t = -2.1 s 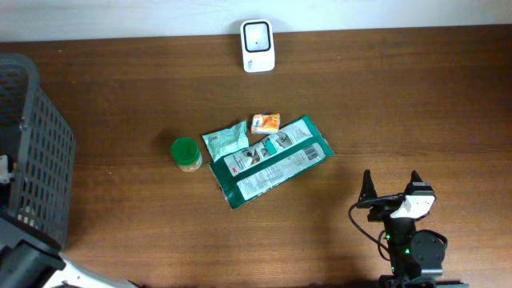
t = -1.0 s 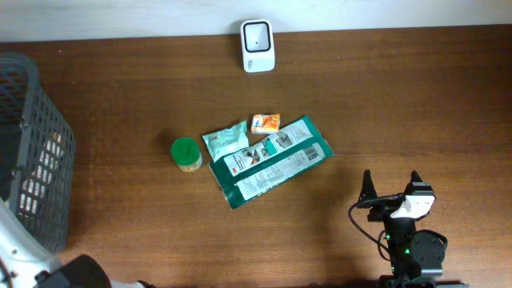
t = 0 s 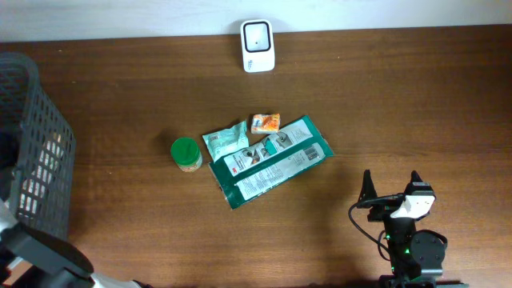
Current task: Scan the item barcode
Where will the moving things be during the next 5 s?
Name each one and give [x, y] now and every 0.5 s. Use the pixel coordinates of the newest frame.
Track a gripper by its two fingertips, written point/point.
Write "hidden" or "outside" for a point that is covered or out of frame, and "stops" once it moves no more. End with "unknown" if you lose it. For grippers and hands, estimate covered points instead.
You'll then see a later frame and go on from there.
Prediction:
white tube with tan cap: [40, 174] [40, 174] [40, 174] [39, 172] hidden [58, 56] [122, 77] [229, 113] [336, 148] [343, 154] [351, 161]
robot's left gripper: outside/[17, 153] [18, 170]/[49, 165] [43, 176]/[59, 174] [45, 172]/[51, 172] outside outside [185, 59]/[189, 60] [313, 110]/[315, 112] [342, 141]/[345, 143] [339, 142]/[358, 152] [236, 54]/[264, 64]

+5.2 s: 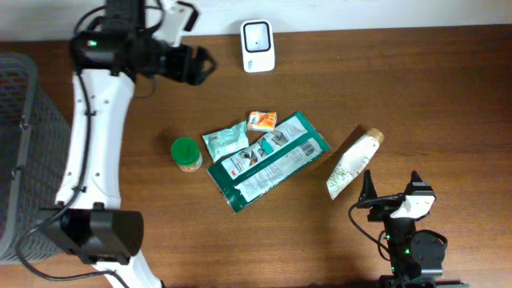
white tube with tan cap: [354, 163] [354, 163] [354, 163] [354, 163] [354, 163] [354, 163] [354, 163] [351, 164] [346, 159] [342, 155] [341, 156]
robot's left gripper: [180, 56]/[211, 65] [140, 58]/[178, 70] stops
robot's right gripper: [366, 173]/[407, 173] [366, 173]/[407, 173] [359, 177]/[400, 174] [358, 170]/[400, 165] [348, 171]/[387, 168] [331, 154]/[358, 156] [348, 152]/[373, 169] [345, 152]/[363, 165] [345, 148]/[350, 149] [341, 156]/[345, 157] [349, 155]/[349, 155]

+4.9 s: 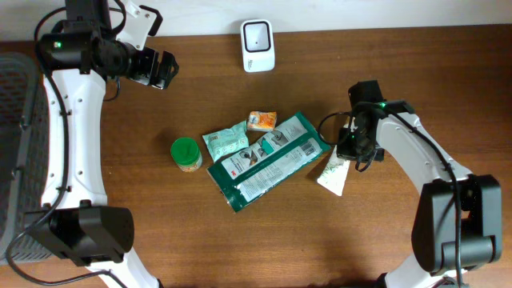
white tube with tan cap: [341, 156] [341, 154] [344, 151] [344, 151] [344, 151] [348, 150] [348, 148] [343, 146] [342, 146] [346, 146] [345, 143]
robot's right gripper: [350, 156]/[350, 156] [347, 151]/[348, 151] [341, 150]/[350, 152] [306, 163]/[330, 161] [313, 171]/[336, 166] [336, 179]/[350, 177] [342, 173]/[342, 173] [330, 156]/[330, 157] [345, 169]/[359, 175] [349, 147]/[368, 152] [339, 150]/[351, 153]

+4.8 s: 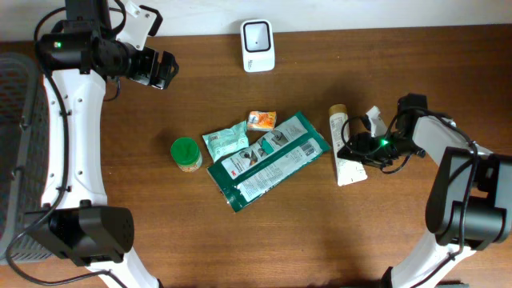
white tube with tan cap: [346, 146] [345, 136] [343, 125] [334, 95] [321, 59] [294, 38] [278, 36] [276, 38] [305, 50] [354, 71] [398, 106]
robot's right gripper: [339, 154]/[352, 158] [343, 151]/[344, 151] [340, 136]/[340, 136] [341, 135]/[341, 135] [324, 99]/[325, 99] [291, 40]/[291, 40] [281, 44]/[281, 44] [284, 45]/[284, 44] [280, 56]/[280, 56] [315, 60]/[315, 60] [393, 114]/[393, 114]

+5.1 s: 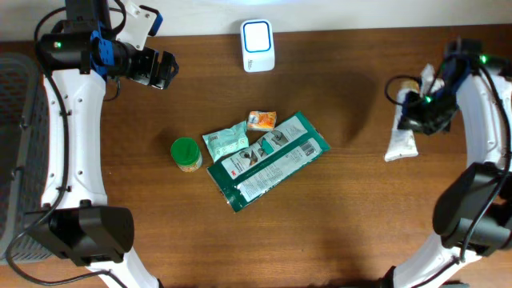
white tube with tan cap: [404, 120] [426, 148] [430, 155] [436, 162] stops
large green flat package: [269, 162] [269, 162] [269, 162] [269, 162] [269, 162] [269, 162] [270, 164] [278, 177] [298, 191] stops
robot's right gripper: [400, 127]/[401, 127] [422, 152]/[425, 154] [418, 144]/[430, 154] [388, 119]/[405, 127] [298, 126]/[313, 127] [242, 147]/[255, 146] [246, 131]/[258, 131] [256, 156]/[269, 157] [322, 151]/[337, 152] [333, 168]/[347, 169] [314, 161]/[326, 161]

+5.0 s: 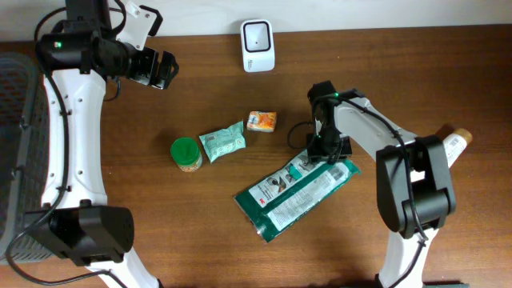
large green flat package: [296, 191] [298, 173] [300, 162] stops
robot's right gripper: [314, 161]/[326, 161] [300, 125]/[310, 121] [328, 110]/[335, 110] [325, 153]/[332, 156] [310, 158]/[317, 161] stops

